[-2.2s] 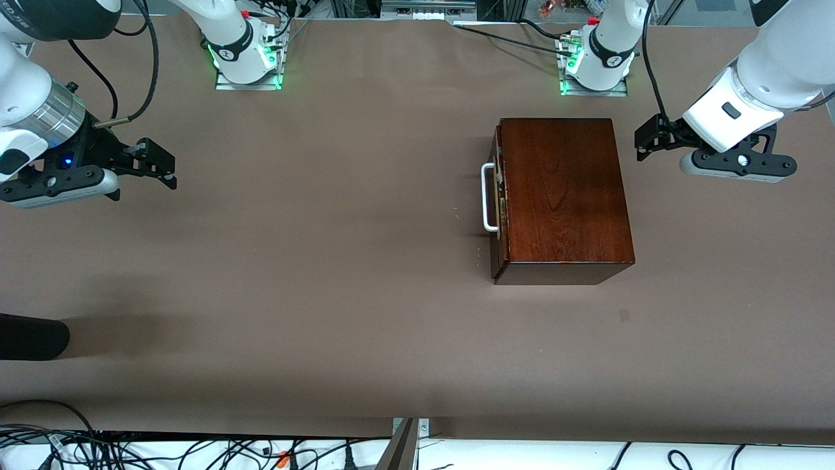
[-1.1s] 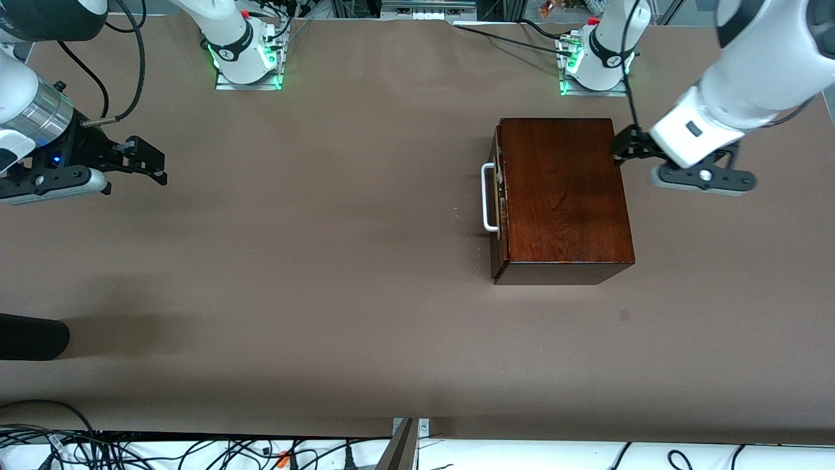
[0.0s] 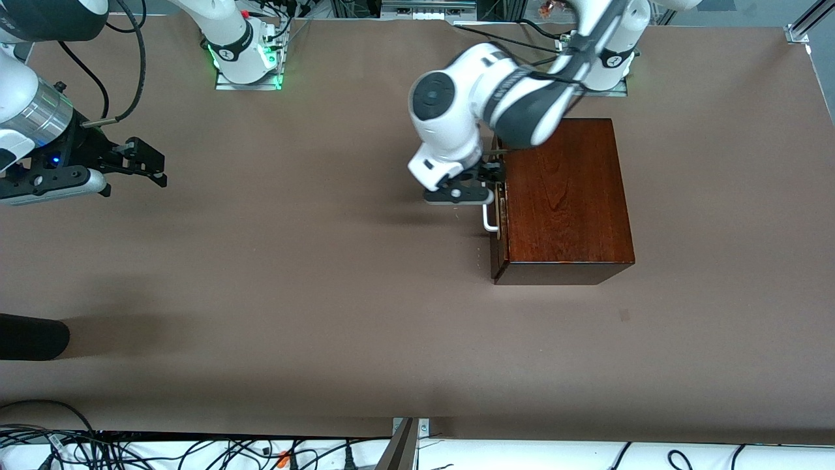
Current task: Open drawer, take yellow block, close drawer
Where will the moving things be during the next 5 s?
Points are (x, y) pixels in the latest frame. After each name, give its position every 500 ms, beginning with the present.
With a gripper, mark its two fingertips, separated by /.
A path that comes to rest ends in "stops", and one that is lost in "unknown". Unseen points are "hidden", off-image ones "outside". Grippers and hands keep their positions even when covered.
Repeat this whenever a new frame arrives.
yellow block: hidden hidden hidden hidden hidden hidden hidden (492, 193) (482, 192) (477, 192) (475, 195)
wooden drawer with white handle: (549, 198) (549, 198) (549, 198) (549, 198) (549, 198) (549, 198) (543, 198) (527, 198) (516, 198) (511, 198) (509, 198)
robot's left gripper: (452, 185)/(491, 184) (447, 198)/(485, 195) (448, 210)/(483, 208) (455, 214)/(490, 210) (458, 213)/(493, 209) (453, 218)/(487, 213) (445, 217)/(480, 210) (423, 215)/(459, 210) (412, 212)/(448, 208) stops

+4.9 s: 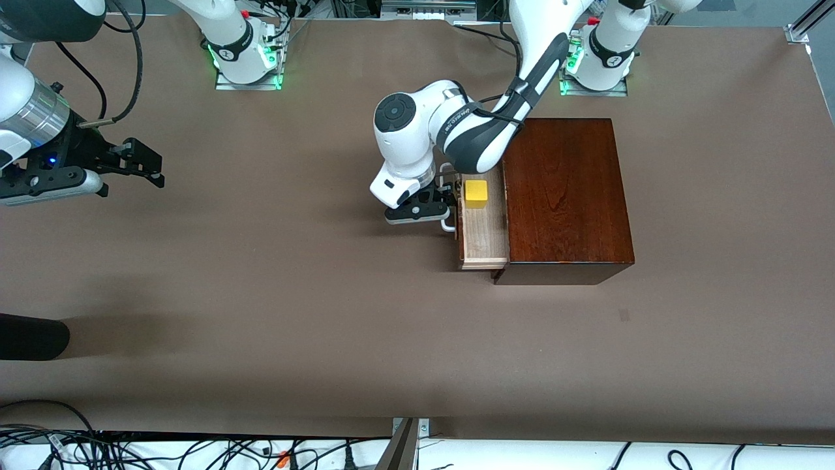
robot's left gripper: (407, 214)/(443, 211) (409, 213)/(445, 208) (406, 202)/(442, 198) (408, 194)/(447, 189) (496, 182)/(547, 188) (611, 194)/(663, 208) (638, 187)/(690, 195) (663, 176)/(713, 179) stops
robot's right gripper: (108, 192)/(160, 183) (108, 192)/(160, 184) (108, 192)/(160, 184) (108, 192)/(160, 184) (115, 190)/(167, 181) (196, 181)/(245, 161) (351, 183)/(384, 153) (447, 190)/(462, 157) (468, 196)/(476, 162) (475, 196)/(480, 164) (472, 202)/(476, 170)

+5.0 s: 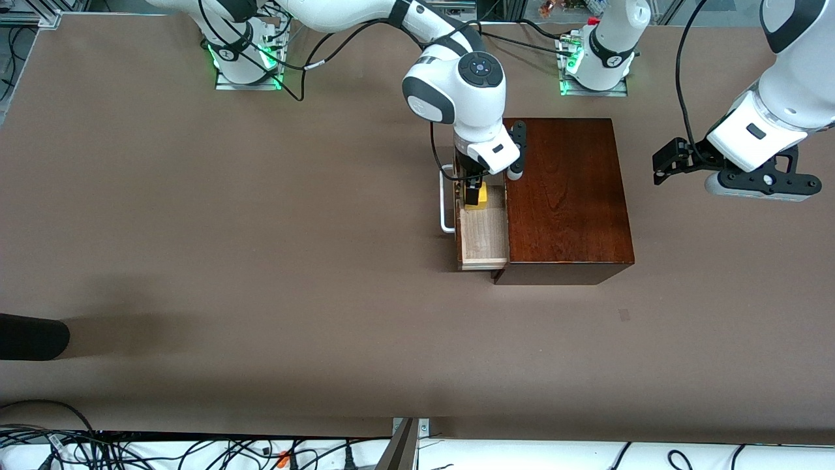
yellow block: (475, 195) (475, 194) (475, 193) (432, 184) (368, 182) (250, 207) (232, 231) (239, 243) stops
robot's right gripper: (472, 202)/(476, 170) (471, 205)/(474, 179) (471, 202)/(473, 183) (462, 174)/(468, 154) (344, 196)/(364, 173) (219, 208)/(243, 193) (218, 226)/(239, 220) (228, 244)/(248, 242) (221, 252)/(254, 248) (178, 229)/(219, 224) (124, 169)/(174, 162)

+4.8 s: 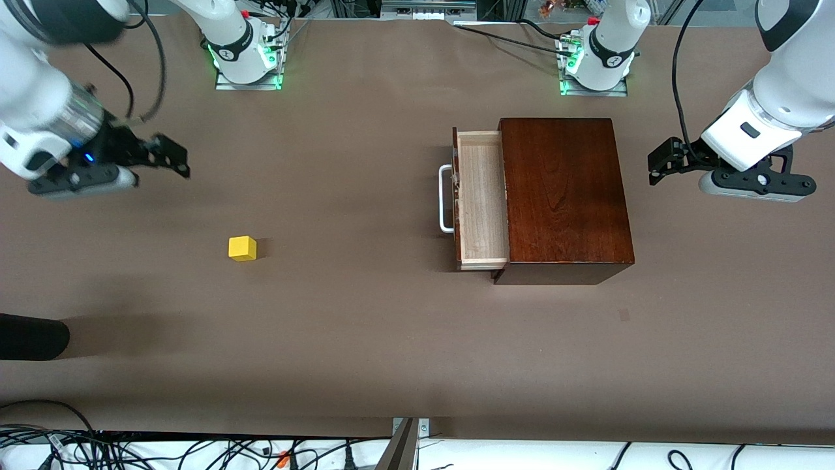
wooden drawer with white handle: (509, 198) (509, 198) (509, 198) (509, 198) (509, 198) (509, 198) (509, 198) (509, 198) (522, 198) (534, 198) (544, 198)
robot's left gripper: (653, 180)/(705, 186) (650, 180)/(703, 186) (650, 180)/(702, 186) (649, 179)/(702, 186) (581, 167)/(629, 181) (462, 161)/(495, 187) (421, 182)/(423, 194) (422, 196)/(422, 196) (443, 198)/(443, 199) (461, 203)/(462, 205) (480, 213)/(480, 216)
robot's right gripper: (141, 184)/(188, 177) (121, 173)/(172, 166) (101, 168)/(154, 163) (100, 166)/(153, 161) (94, 167)/(147, 162) (89, 167)/(142, 163) stops

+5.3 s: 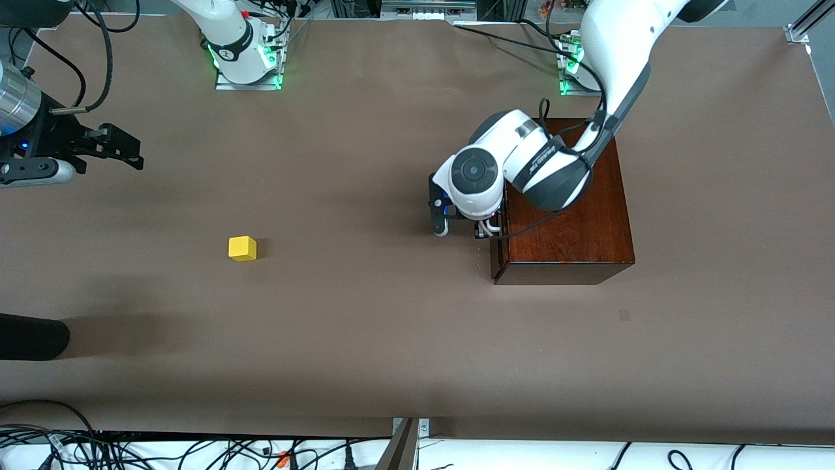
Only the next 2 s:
robot's left gripper: (480, 212)/(481, 219) (526, 188)/(537, 223) (632, 198)/(675, 236) (686, 179)/(742, 187) (686, 162)/(741, 166)

